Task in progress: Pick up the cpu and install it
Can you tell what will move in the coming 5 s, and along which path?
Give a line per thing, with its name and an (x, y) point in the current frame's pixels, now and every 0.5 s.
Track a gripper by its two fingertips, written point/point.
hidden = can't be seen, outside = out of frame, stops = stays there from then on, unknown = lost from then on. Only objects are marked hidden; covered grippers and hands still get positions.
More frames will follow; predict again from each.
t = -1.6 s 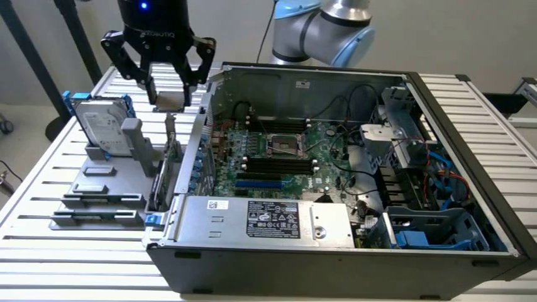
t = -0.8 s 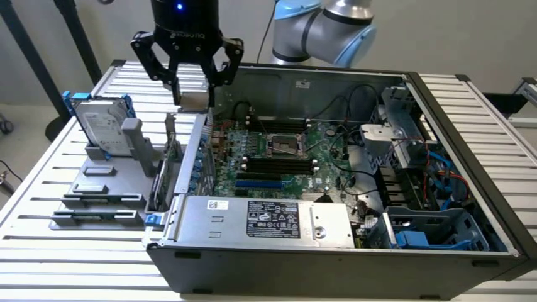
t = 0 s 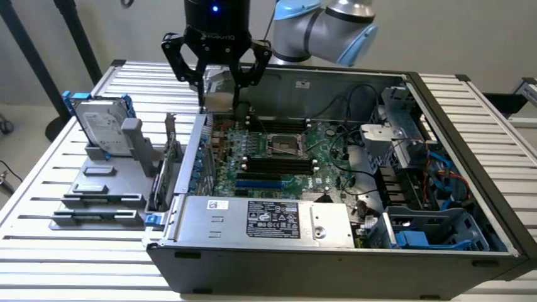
silver square CPU: (219, 102) (232, 103) (245, 104) (258, 105) (271, 106) (279, 107) (282, 109) (285, 110) (288, 112) stops
gripper: (234, 105)/(205, 104) (249, 107)/(220, 105) (263, 108)/(235, 106) (276, 109)/(249, 108) (286, 110)/(260, 109) (290, 110)/(265, 109) (294, 112)/(270, 111) (297, 113)/(274, 112) (299, 114)/(276, 113) stops

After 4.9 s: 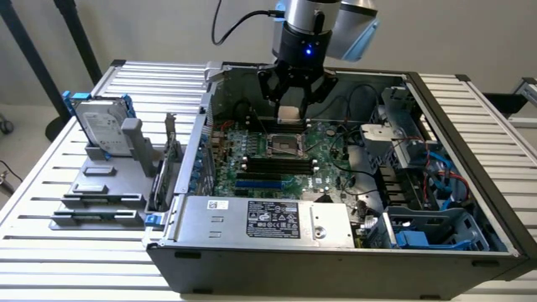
gripper: (299, 117)/(277, 115) (299, 117)/(277, 116) (298, 119)/(276, 117) (297, 121)/(276, 120) (297, 122)/(276, 120) (297, 122)/(276, 120) (297, 122)/(276, 120) (297, 122)/(276, 120) (297, 124)/(276, 120) stops

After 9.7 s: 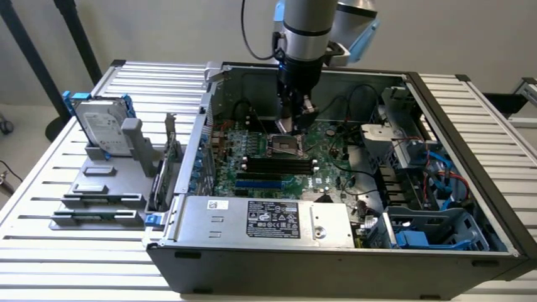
silver square CPU: (287, 124) (287, 125) (288, 126) (288, 128) (285, 130) (283, 132) (283, 133) (283, 135) stops
gripper: (295, 133)/(286, 119) (294, 134)/(287, 120) (293, 135)/(289, 121) (293, 137)/(290, 122) (290, 140)/(288, 125) (285, 141)/(283, 127) (285, 143)/(283, 128) (286, 146)/(284, 131) stops

